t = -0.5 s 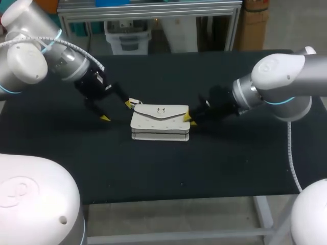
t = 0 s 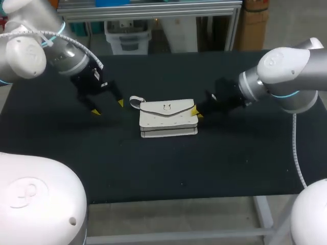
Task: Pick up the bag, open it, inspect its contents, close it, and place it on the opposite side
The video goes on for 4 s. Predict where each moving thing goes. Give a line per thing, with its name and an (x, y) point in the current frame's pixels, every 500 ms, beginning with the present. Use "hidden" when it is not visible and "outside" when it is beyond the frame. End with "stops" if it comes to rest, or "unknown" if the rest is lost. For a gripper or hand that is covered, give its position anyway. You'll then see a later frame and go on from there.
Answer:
white handbag: (168, 118) (184, 110) (200, 102) (216, 93) (235, 84) (243, 80) (259, 75) (267, 75) (268, 74)
robot's left gripper: (109, 106) (105, 104) (101, 99) (88, 95) (87, 92) (86, 89) (77, 86) (77, 84) (78, 83)
robot's right gripper: (195, 115) (203, 110) (215, 101) (243, 88) (263, 79) (265, 77) (287, 71) (293, 73) (295, 71)

